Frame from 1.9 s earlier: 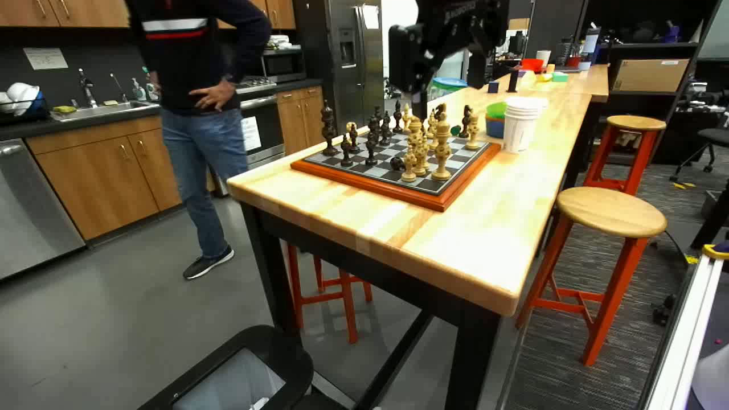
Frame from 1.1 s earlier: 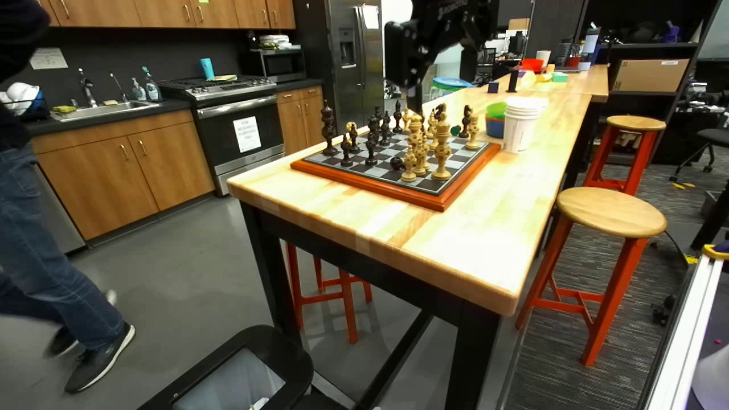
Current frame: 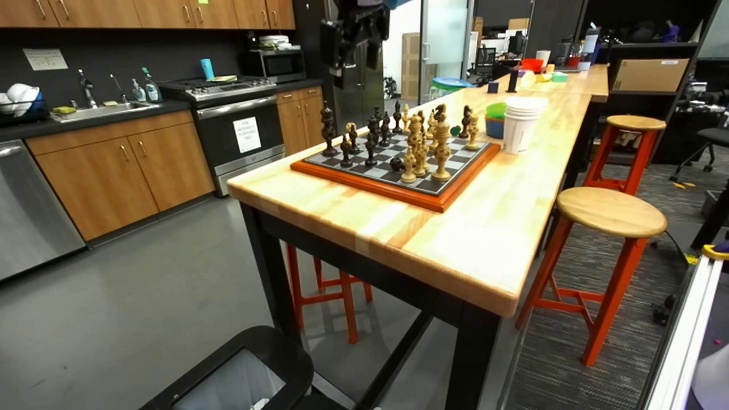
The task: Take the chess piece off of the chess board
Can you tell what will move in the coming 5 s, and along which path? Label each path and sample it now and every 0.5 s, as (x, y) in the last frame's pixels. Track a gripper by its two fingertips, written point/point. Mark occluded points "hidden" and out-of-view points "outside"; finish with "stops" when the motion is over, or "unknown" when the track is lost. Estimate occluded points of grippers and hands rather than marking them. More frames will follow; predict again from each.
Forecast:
light wooden chess piece: (351, 133) (351, 133) (351, 133) (351, 133) (351, 133) (351, 133) (351, 133) (351, 133) (351, 133) (353, 124) (365, 85)
gripper: (370, 70)/(341, 88) (367, 66)/(342, 83) (373, 65)/(348, 80) (370, 83)/(348, 96) (366, 95)/(344, 106) (363, 107)/(341, 117) (365, 118)/(343, 127) (363, 127)/(344, 136) (356, 139)/(348, 143) (355, 131)/(349, 134) (362, 89)/(355, 92)

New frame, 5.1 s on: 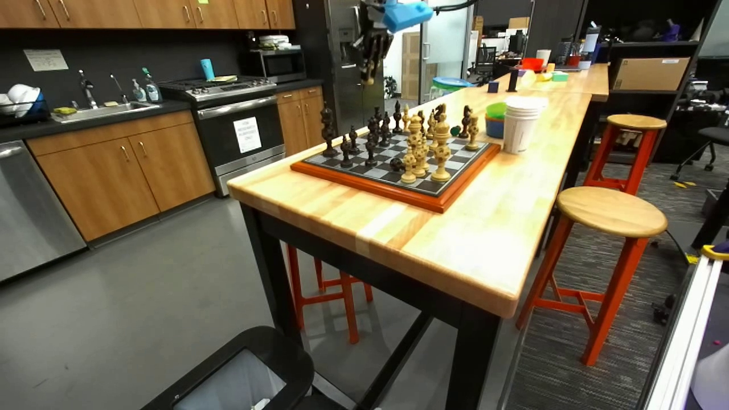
light wooden chess piece: (369, 73) (419, 53) (421, 55) (431, 64) (437, 77) (444, 88) (448, 98) (446, 108) stops
gripper: (371, 77)/(365, 80) (426, 54)/(419, 58) (424, 56)/(418, 60) (435, 61)/(428, 65) (440, 83)/(433, 86) (451, 90)/(444, 93) (452, 103)/(445, 106) (451, 111)/(444, 114) (449, 113)/(442, 116) (454, 108)/(435, 114) (453, 95)/(430, 102)

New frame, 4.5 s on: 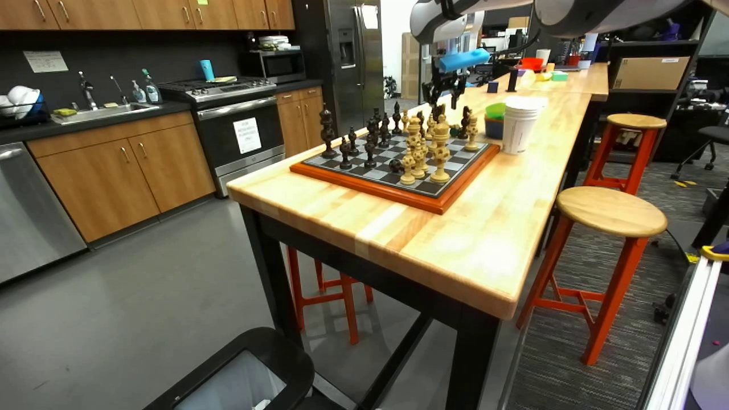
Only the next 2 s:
gripper: (453, 109)/(436, 114) (454, 96)/(430, 103) (447, 67)/(423, 71) (451, 31)/(425, 34) (460, 9)/(432, 8)

